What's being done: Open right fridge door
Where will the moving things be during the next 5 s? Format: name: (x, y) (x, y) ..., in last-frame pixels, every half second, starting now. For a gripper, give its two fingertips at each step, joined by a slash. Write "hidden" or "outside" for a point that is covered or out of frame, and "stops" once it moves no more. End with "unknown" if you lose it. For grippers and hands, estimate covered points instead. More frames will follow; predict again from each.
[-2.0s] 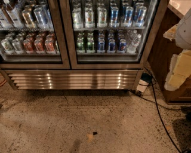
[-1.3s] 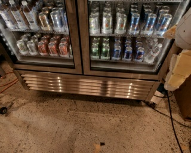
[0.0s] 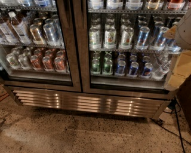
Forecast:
steel-framed glass fridge door: (132, 46) (143, 50) (147, 51) stops
robot gripper: (164, 36)/(168, 88) (164, 36)/(168, 88) (158, 43)/(161, 91) (148, 54)/(151, 95) (136, 64)/(139, 100) (135, 65)/(141, 101) (131, 68)/(147, 102) (128, 68)/(146, 100) (127, 68)/(145, 100) (130, 74)/(145, 112) (130, 76)/(145, 115)

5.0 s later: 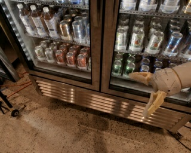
robot gripper: (130, 76)/(145, 115) (133, 76)/(143, 117) (134, 74)/(142, 118) (134, 72)/(142, 118) (134, 70)/(142, 117) (135, 65)/(143, 119) (135, 64)/(141, 119) (135, 61)/(142, 116) (137, 49)/(142, 108) (137, 47)/(143, 104) (138, 40)/(145, 94)

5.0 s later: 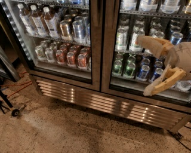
steel-framed glass fridge door: (147, 51) (146, 52) (143, 54) (143, 59) (143, 61) stops
robot gripper: (138, 40)/(145, 94) (139, 35)/(147, 85) (139, 35)/(147, 85) (139, 35)/(147, 85) (139, 35)/(147, 85) (133, 35)/(139, 87) (127, 35)/(130, 89) (127, 36)/(129, 88) (129, 37)/(131, 86) (122, 37)/(123, 87) (106, 36)/(103, 90)

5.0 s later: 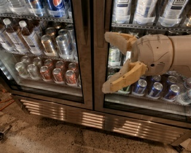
steel-framed glass fridge door: (143, 61) (143, 61) (143, 61) (143, 61) (143, 61) (143, 61) (148, 64) (153, 68) (153, 68) (153, 67) (152, 66)
robot gripper: (106, 36)/(103, 90) (107, 35)/(104, 89) (109, 33)/(104, 85) (109, 29)/(102, 78) (109, 17)/(97, 57) (109, 22)/(98, 60) (115, 25)/(101, 59) (120, 23)/(102, 54) (120, 23)/(99, 51) (118, 23)/(100, 45) (116, 23)/(101, 39)

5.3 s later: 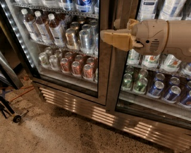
steel-framed glass fridge door: (152, 65) (150, 64) (136, 57) (118, 54) (113, 53) (113, 54) (113, 54) (113, 55) (114, 55) (115, 53) (116, 51)
robot gripper: (115, 23)/(101, 36) (107, 27)/(102, 35) (99, 36)/(98, 38) (99, 36)/(98, 38) (99, 40)/(98, 42) (98, 57)/(97, 60) (97, 63)/(96, 65) (97, 74)/(96, 76) (98, 88)/(97, 90) (99, 95)/(98, 98) (99, 98)/(98, 101)

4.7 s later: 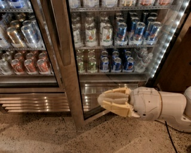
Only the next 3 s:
steel-framed glass fridge door: (116, 52) (117, 50) (118, 48) (158, 53) (171, 55) stops

